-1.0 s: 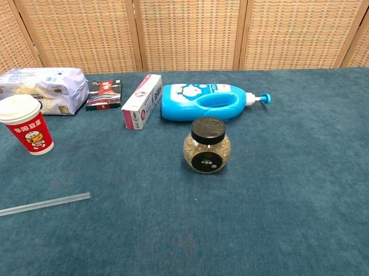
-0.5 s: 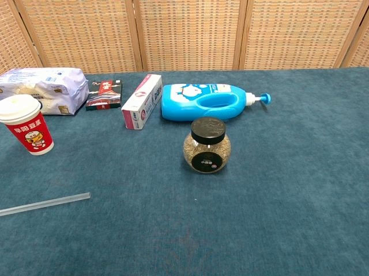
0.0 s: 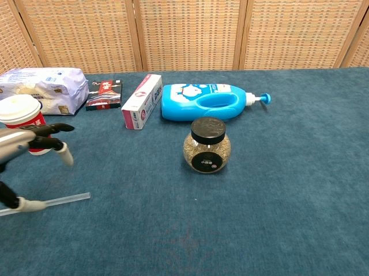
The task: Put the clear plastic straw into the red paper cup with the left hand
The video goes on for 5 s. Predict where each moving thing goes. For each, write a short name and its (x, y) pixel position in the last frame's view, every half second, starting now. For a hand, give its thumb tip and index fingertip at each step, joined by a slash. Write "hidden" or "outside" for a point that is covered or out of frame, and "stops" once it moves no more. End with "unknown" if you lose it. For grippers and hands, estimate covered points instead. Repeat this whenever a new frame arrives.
clear plastic straw: (44, 204) (44, 204) (44, 204) (44, 205) (44, 205) (46, 196) (67, 155) (24, 60) hidden hidden (1, 88)
left robot hand: (45, 205)/(71, 164) (70, 198)/(83, 176) (76, 201)/(85, 185) (78, 205)/(84, 193) (77, 206)/(81, 195) (77, 202)/(80, 194) (97, 153)/(102, 146) (23, 23)/(27, 14) outside outside outside

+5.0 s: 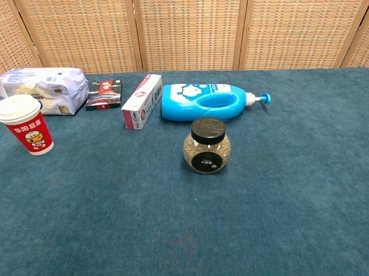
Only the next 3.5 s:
clear plastic straw: (1, 88) (1, 71) (2, 69) (3, 71) (6, 78) (10, 89) (11, 92) (10, 93)
left robot hand: outside outside outside outside (0, 41)/(0, 34) (5, 56)/(6, 50) (3, 61)/(7, 42) outside

